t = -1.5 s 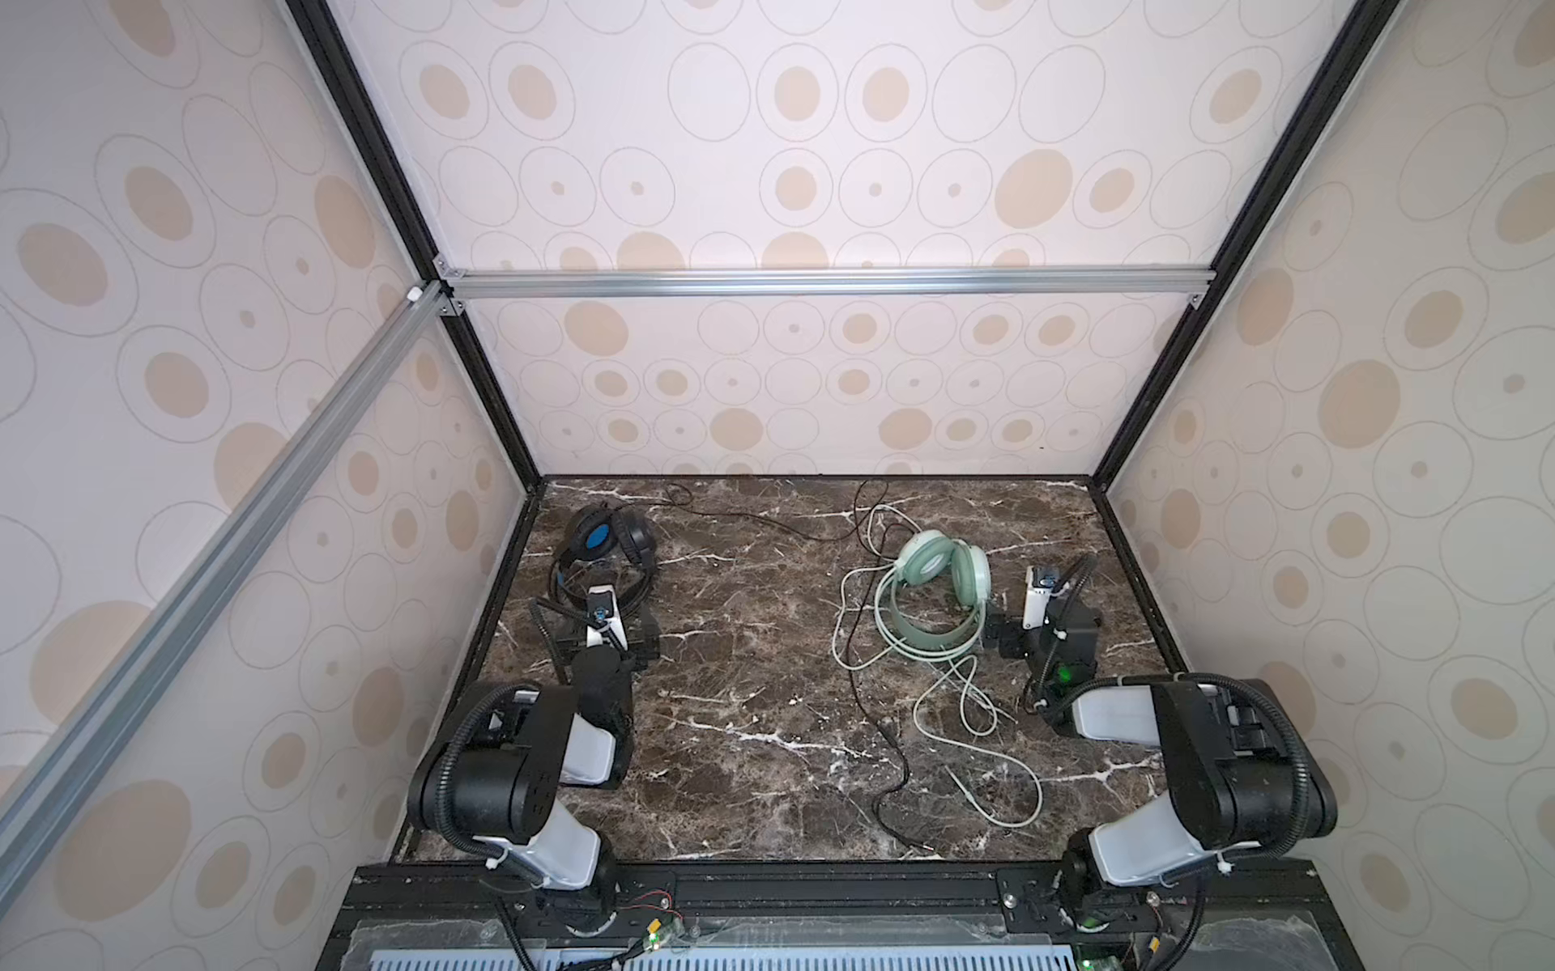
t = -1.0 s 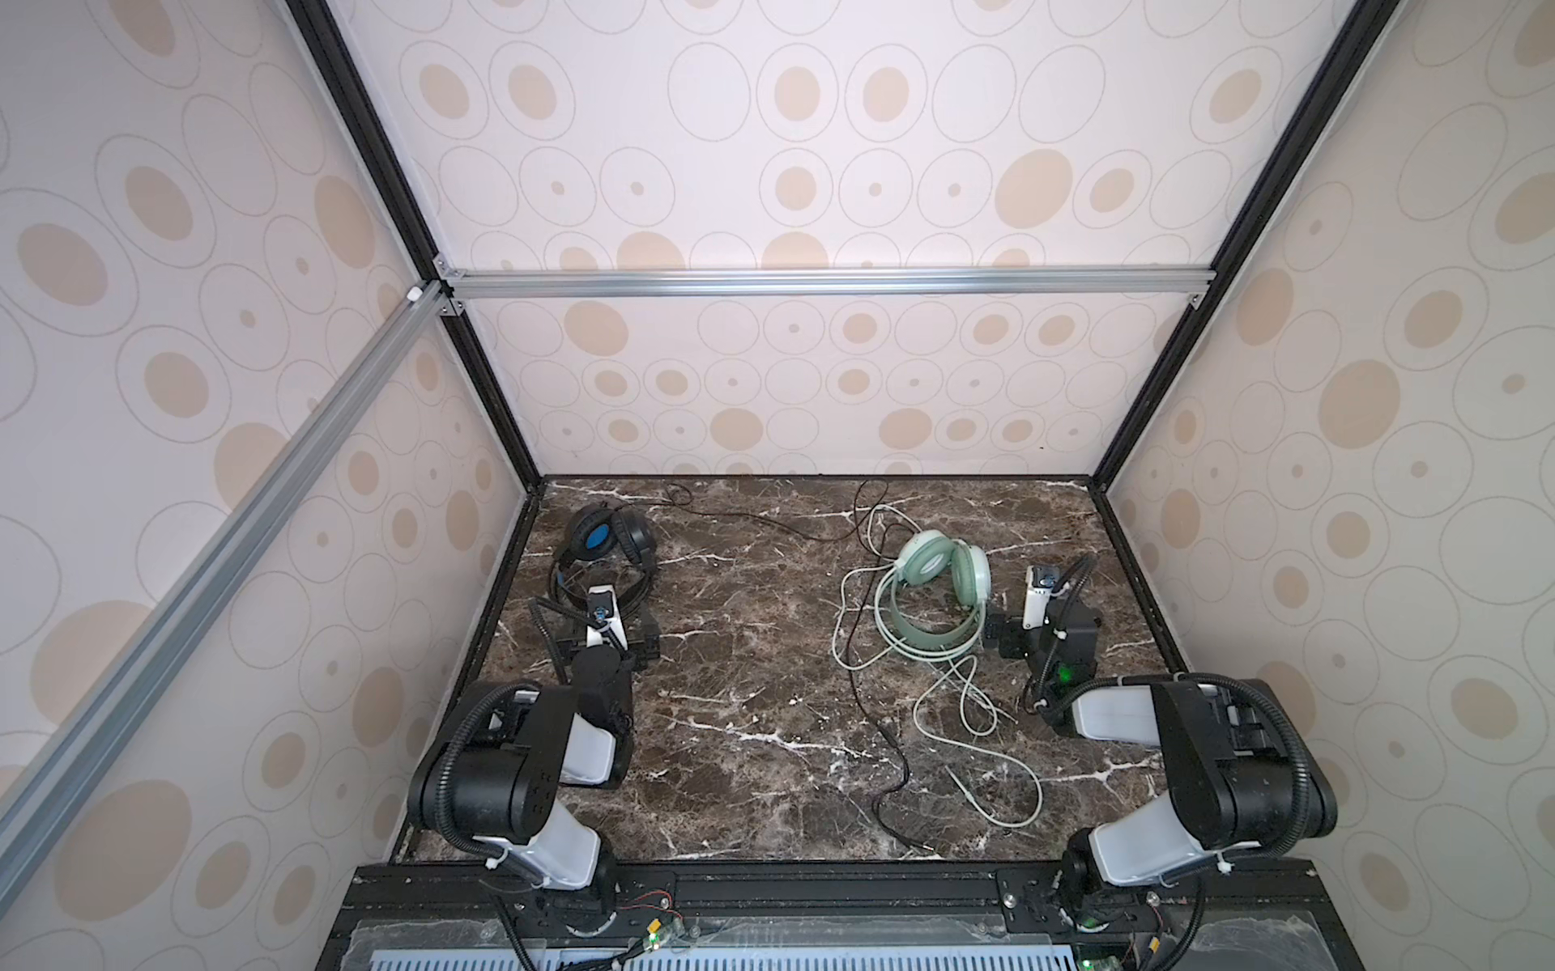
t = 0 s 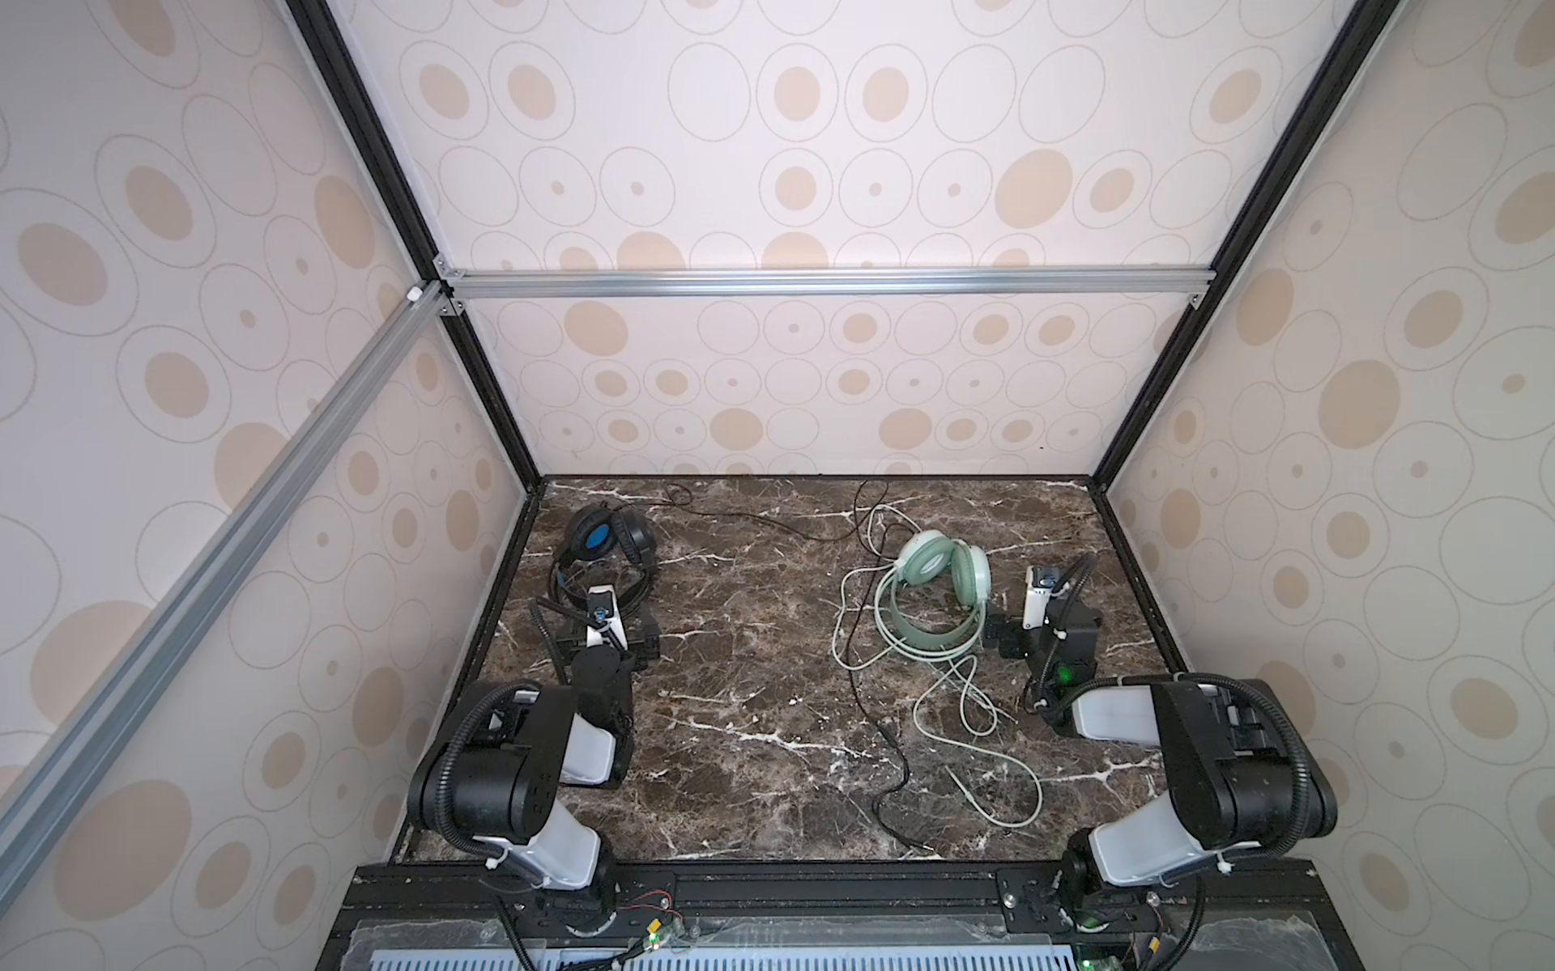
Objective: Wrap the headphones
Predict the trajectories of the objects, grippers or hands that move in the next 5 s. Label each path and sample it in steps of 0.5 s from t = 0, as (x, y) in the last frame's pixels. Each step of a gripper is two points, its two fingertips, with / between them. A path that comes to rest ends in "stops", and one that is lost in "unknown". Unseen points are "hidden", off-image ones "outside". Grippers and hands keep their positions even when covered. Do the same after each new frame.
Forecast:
black and blue headphones: (603, 558) (603, 558) (603, 558) (603, 558) (603, 558) (603, 558) (603, 558) (603, 559) (617, 561) (641, 561) (734, 600)
robot's left gripper: (581, 612)/(641, 604) (580, 612)/(641, 604) (577, 596)/(639, 587) (583, 577)/(635, 547) (590, 577)/(633, 539) (584, 596)/(614, 567) (576, 617)/(615, 580) (561, 628)/(598, 584) (572, 628)/(599, 592) (594, 604)/(595, 603) (687, 616)/(688, 615)
robot's right gripper: (988, 606)/(1045, 606) (988, 606)/(1045, 606) (990, 597)/(1048, 596) (963, 564)/(1024, 561) (916, 582)/(975, 575) (900, 583)/(959, 571) (900, 579)/(958, 567) (900, 579)/(958, 567) (902, 579)/(960, 565) (914, 575)/(975, 559) (924, 566)/(986, 549)

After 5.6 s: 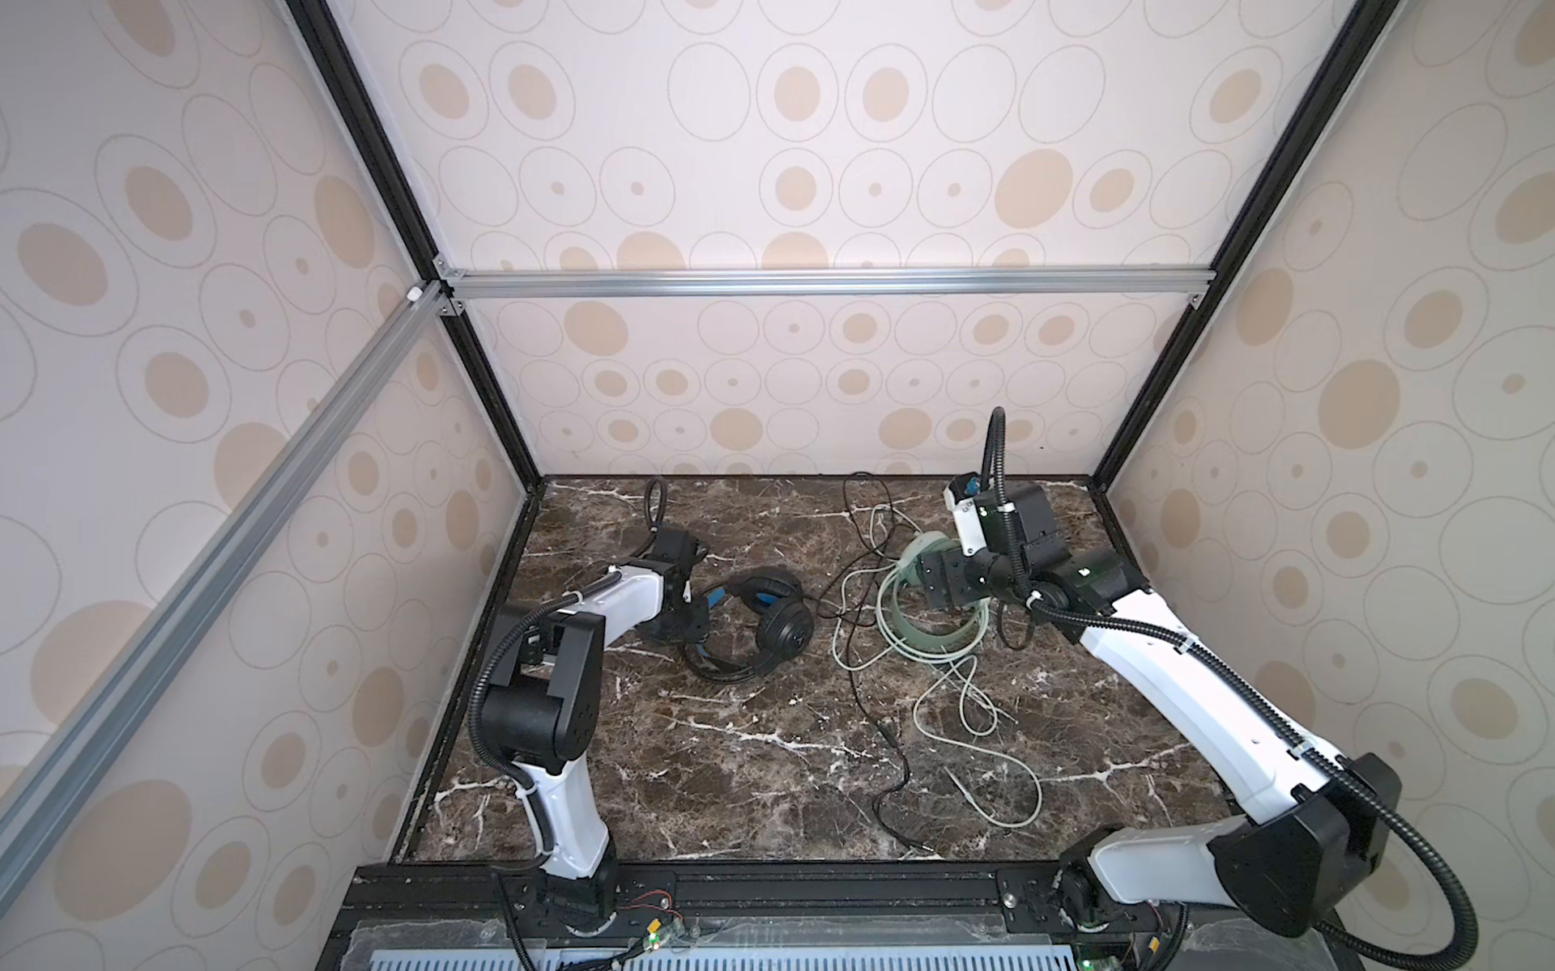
black and blue headphones: (746, 621) (746, 627) (746, 629) (745, 619) (737, 568) (730, 517) (736, 488) (753, 425) (775, 408) (780, 386) (724, 381)
robot's left gripper: (676, 638)/(701, 634) (670, 656)/(700, 645) (678, 670)/(706, 653) (684, 684)/(713, 663) (703, 670)/(704, 670) (661, 538)/(662, 537) (650, 484)/(652, 484) (669, 420)/(671, 420) (688, 402)/(689, 402) (688, 379)/(690, 379) (640, 391)/(641, 390)
robot's right gripper: (919, 568)/(980, 550) (916, 566)/(976, 546) (908, 560)/(967, 537) (916, 563)/(975, 536) (917, 574)/(976, 542) (894, 589)/(943, 552) (857, 547)/(902, 516) (849, 535)/(880, 511) (823, 512)/(851, 495) (825, 507)/(844, 499) (858, 538)/(858, 538)

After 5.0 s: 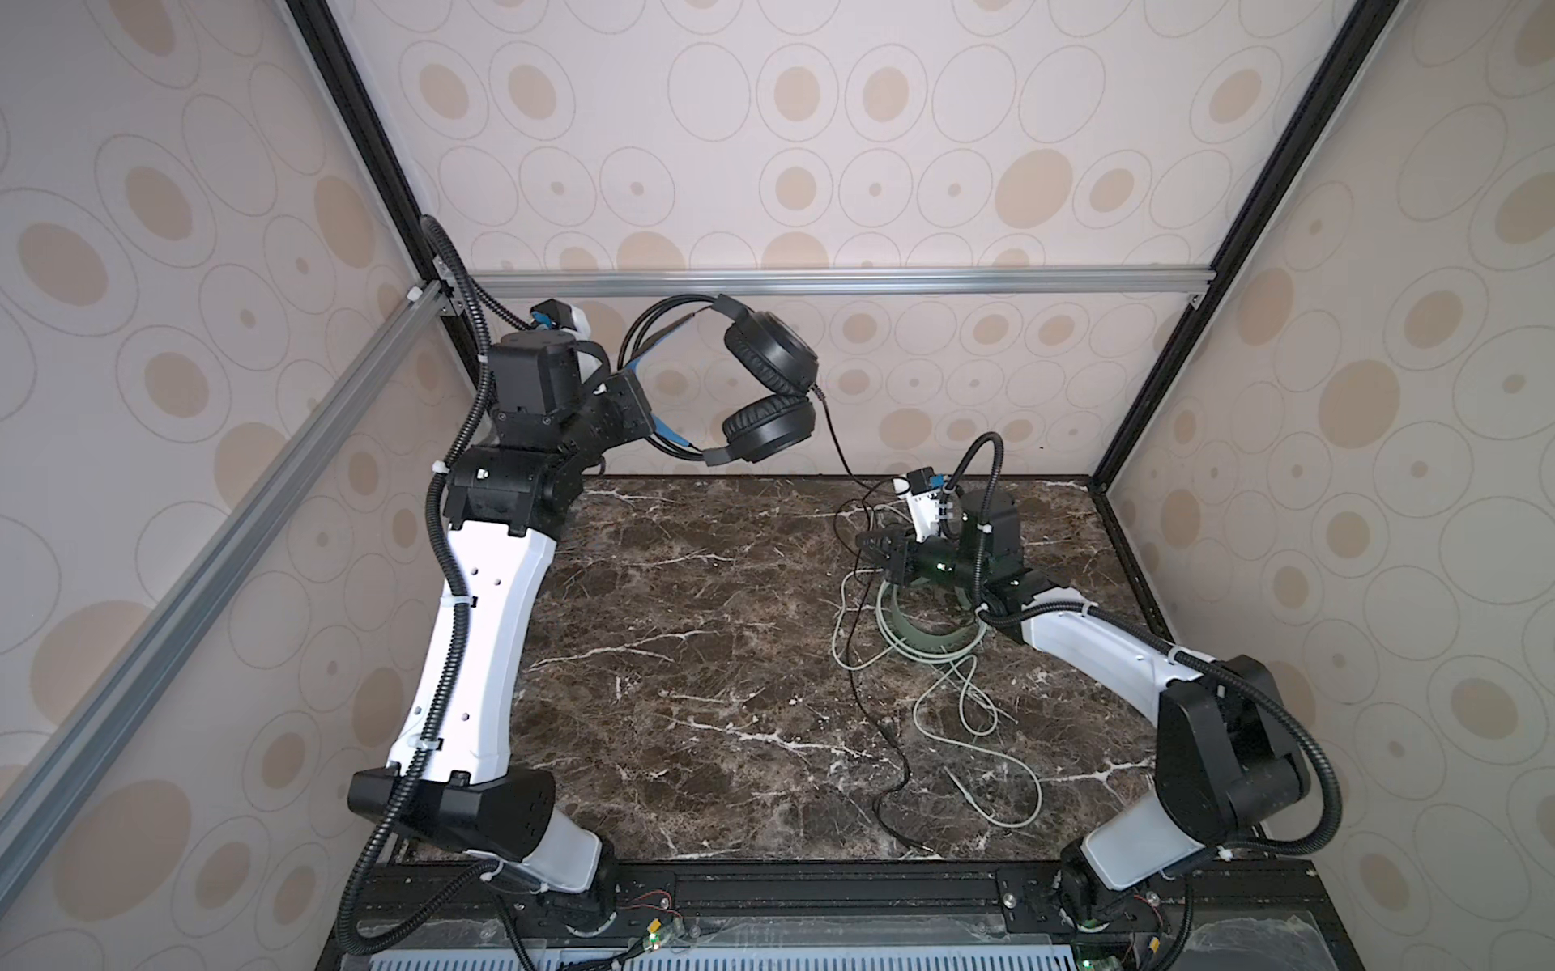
black and blue headphones: (724, 381) (690, 391) (661, 415) (656, 418) (724, 437) (774, 478) (823, 519) (841, 515) (829, 480) (824, 439) (832, 395)
robot's left gripper: (640, 391)/(641, 390) (578, 404)/(579, 403) (566, 431)/(568, 430) (559, 427)/(560, 427) (638, 433)/(640, 433) (710, 452)/(711, 452) (763, 481)/(764, 482) (780, 468)/(782, 469) (765, 447)/(766, 447) (731, 400)/(733, 400) (739, 356)/(740, 356)
robot's right gripper: (858, 538)/(858, 538) (942, 533)/(942, 533) (1001, 531)/(1001, 531) (1047, 519)/(1047, 519) (971, 470)/(972, 470) (884, 439)/(884, 439) (875, 427)/(875, 427) (909, 423)/(910, 423) (949, 453)/(953, 452) (953, 557)/(997, 539) (913, 557)/(949, 516)

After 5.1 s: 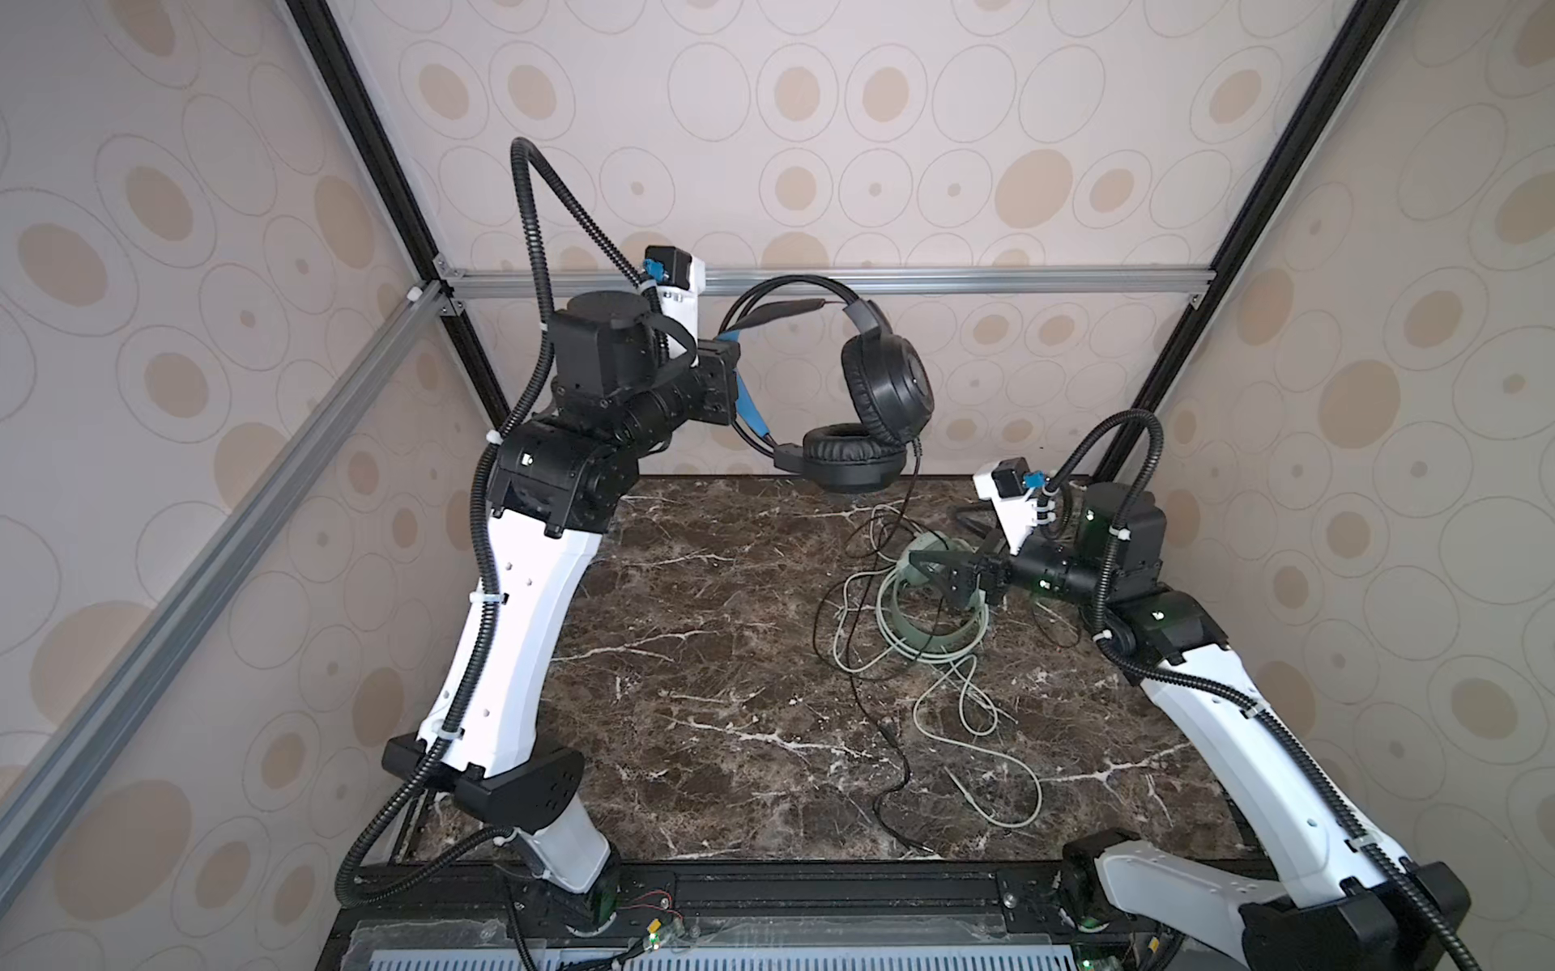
black and blue headphones: (833, 386) (834, 390) (836, 401) (836, 396) (815, 384) (790, 414) (786, 482) (799, 543) (816, 563) (829, 570) (837, 547)
robot's left gripper: (736, 352)/(737, 352) (739, 365)/(741, 365) (739, 369)/(741, 369) (737, 366)/(739, 365) (717, 362)/(719, 362) (692, 388)/(693, 387) (705, 457)/(707, 457) (728, 499)/(729, 499) (755, 508)/(756, 509) (770, 519)/(771, 520) (772, 508)/(773, 509)
robot's right gripper: (912, 555)/(946, 513) (880, 566)/(900, 516) (862, 574)/(873, 553) (867, 595)/(879, 579) (889, 592)/(889, 592) (921, 581)/(922, 581) (887, 526)/(887, 525) (874, 473)/(875, 472) (886, 469)/(887, 469) (887, 479)/(903, 463) (936, 508)/(978, 485)

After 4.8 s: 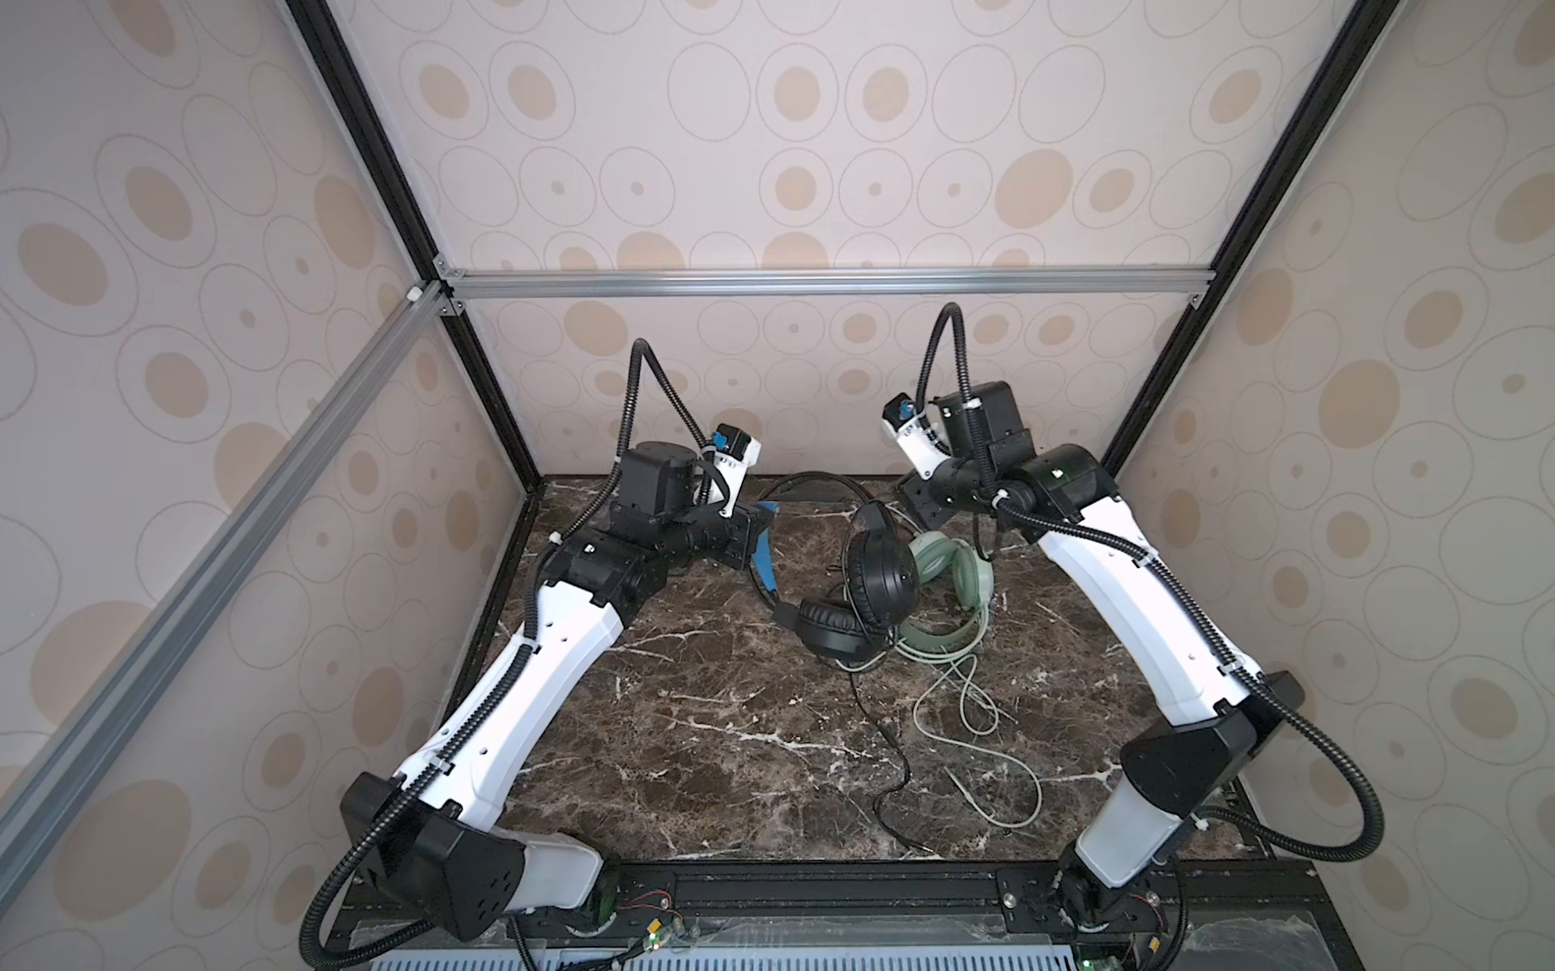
black and blue headphones: (833, 570) (843, 512) (847, 478) (850, 463) (850, 459) (850, 442) (845, 413) (810, 391) (782, 395) (771, 413) (769, 459)
robot's left gripper: (773, 517)/(774, 518) (769, 469)/(770, 469) (769, 446)/(770, 446) (769, 432)/(770, 432) (769, 430)/(771, 430) (770, 422)/(771, 421) (761, 401)/(762, 401) (730, 411)/(730, 410) (702, 423)/(704, 422) (688, 433)/(690, 432) (696, 481)/(697, 480)
robot's right gripper: (896, 492)/(927, 467) (931, 549)/(968, 529) (898, 555)/(922, 535) (879, 576)/(895, 555) (848, 596)/(862, 577) (835, 595)/(846, 583) (841, 595)/(842, 594) (834, 617)/(835, 617) (835, 633)/(835, 632) (825, 637)/(825, 636) (809, 618)/(809, 617)

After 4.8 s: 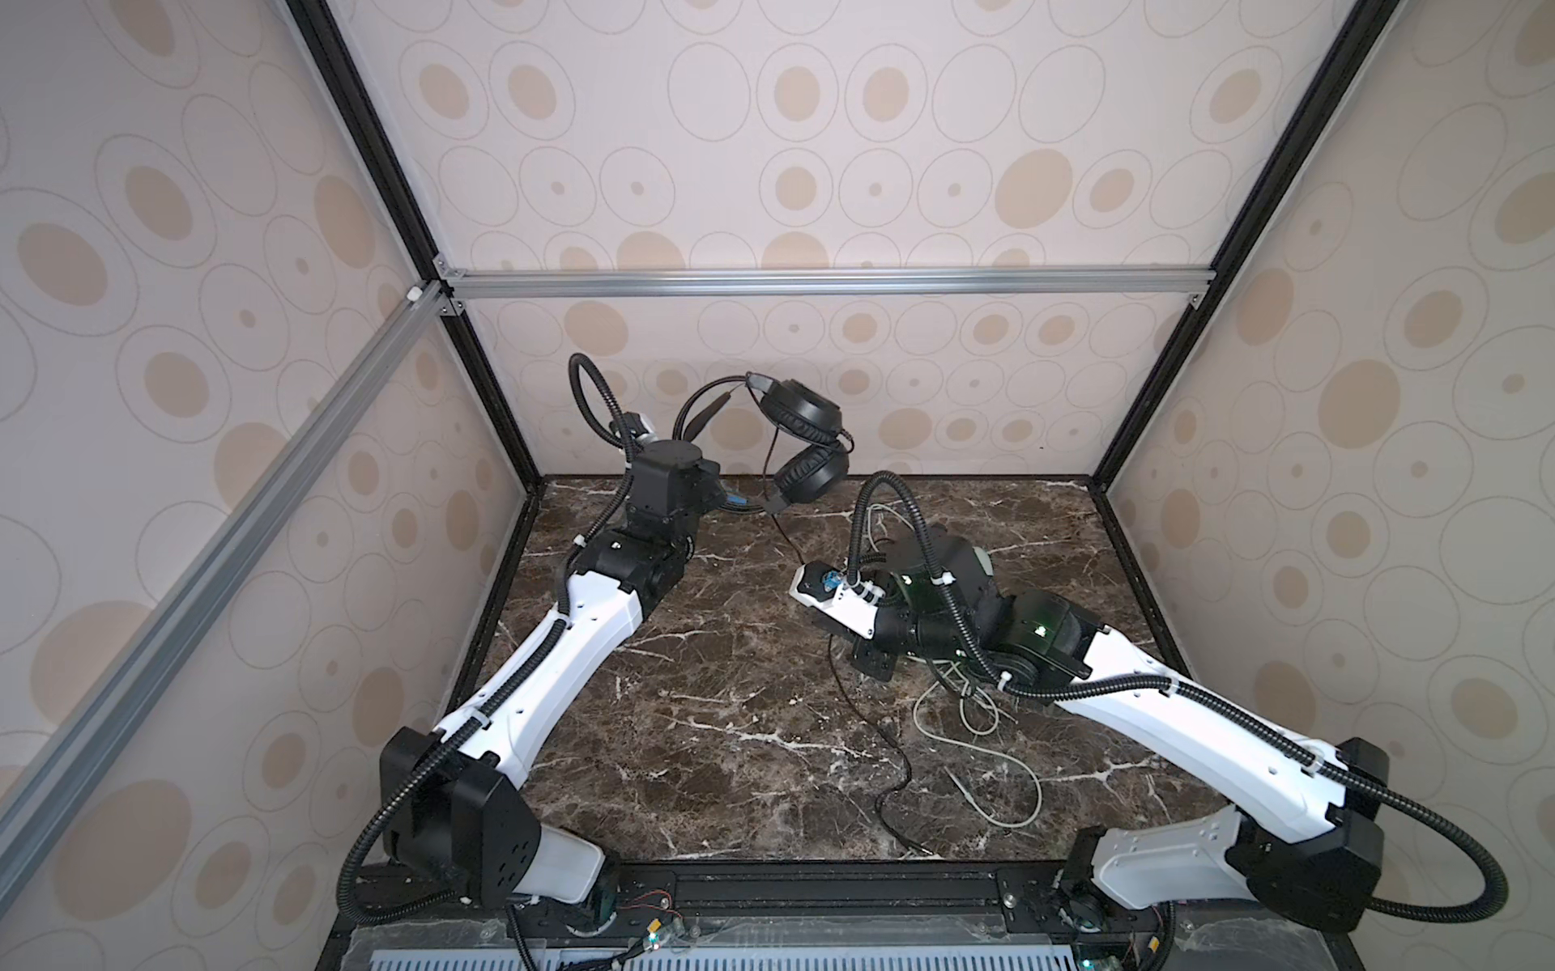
black and blue headphones: (768, 444) (772, 479) (783, 508) (793, 537) (802, 563) (790, 561) (768, 553) (761, 550) (753, 547) stops
robot's left gripper: (690, 465)/(691, 464) (696, 494)/(697, 494) (701, 509)/(702, 508) (713, 520)/(714, 520) (734, 527)/(735, 527) (719, 527)/(721, 527) (690, 524)/(691, 524) (677, 521)/(679, 521) (672, 518)/(674, 518) (662, 519)/(663, 519) (657, 518)/(659, 518)
robot's right gripper: (815, 621)/(815, 621) (801, 615)/(801, 614) (777, 593)/(777, 593) (792, 563)/(792, 562) (794, 528)/(795, 527) (799, 521)/(799, 521) (815, 525)/(816, 524) (841, 527)/(841, 526) (826, 528)/(826, 527) (813, 553)/(814, 552) (828, 564)/(828, 564)

